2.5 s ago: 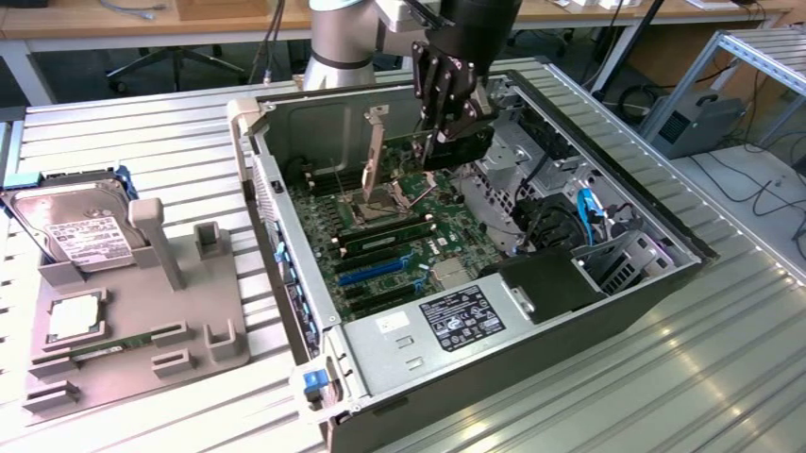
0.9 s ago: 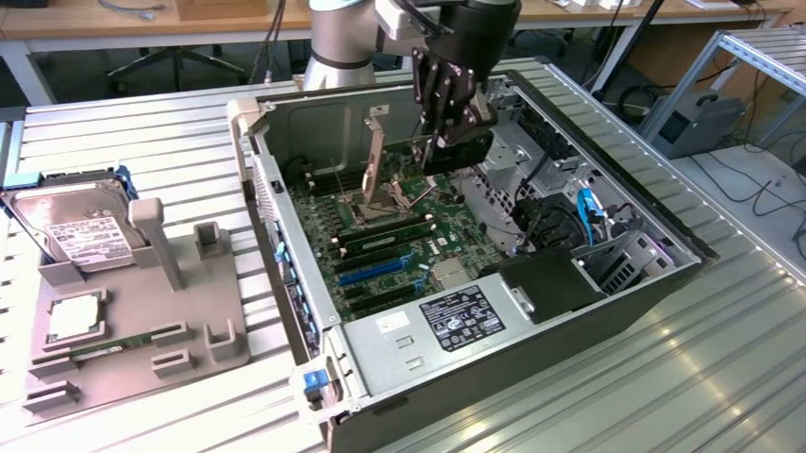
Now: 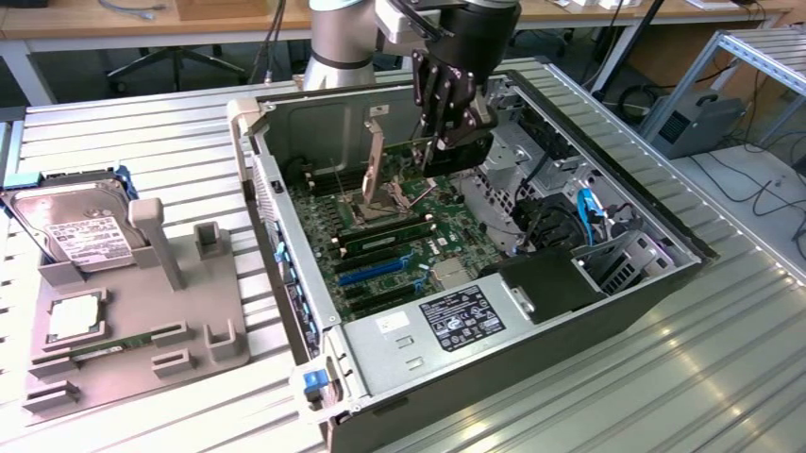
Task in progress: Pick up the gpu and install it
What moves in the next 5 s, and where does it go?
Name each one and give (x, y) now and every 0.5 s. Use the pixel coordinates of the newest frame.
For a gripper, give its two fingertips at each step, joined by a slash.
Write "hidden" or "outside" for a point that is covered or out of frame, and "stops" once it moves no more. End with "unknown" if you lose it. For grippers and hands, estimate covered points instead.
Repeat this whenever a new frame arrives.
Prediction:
graphics card with metal bracket: (431, 160) (431, 161) (431, 162) (431, 163) (431, 164) (430, 169) (429, 174) (428, 176) (428, 177) stops
gripper: (428, 148)/(435, 158) (428, 149)/(435, 159) (428, 150)/(435, 160) (428, 152)/(435, 162) (428, 153)/(435, 163) (428, 153)/(435, 164) (427, 162)/(434, 172) (426, 164)/(433, 174) (426, 164)/(432, 175) (425, 167)/(432, 177) (427, 172)/(434, 182)

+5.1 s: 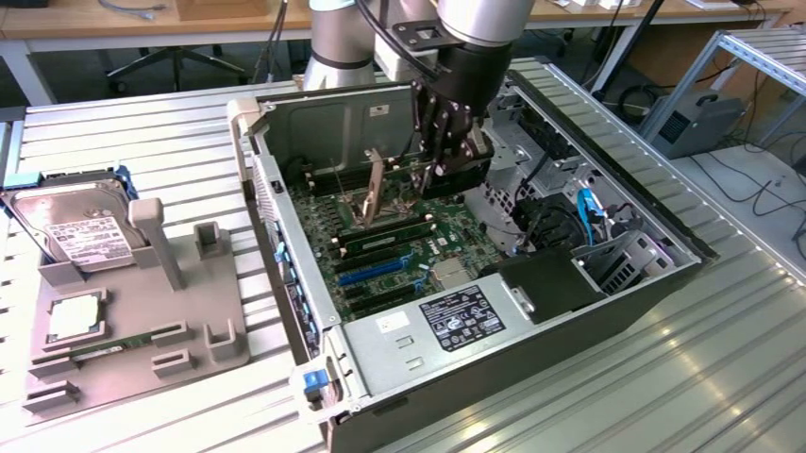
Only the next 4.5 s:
graphics card with metal bracket: (428, 184) (427, 185) (426, 185) (426, 186) (426, 186) (425, 187) (424, 189) (424, 193) stops
gripper: (427, 172)/(434, 183) (426, 173)/(433, 183) (425, 174)/(432, 184) (425, 175)/(431, 185) (425, 176)/(431, 186) (425, 176)/(431, 187) (425, 179)/(430, 190) (425, 184)/(430, 195) stops

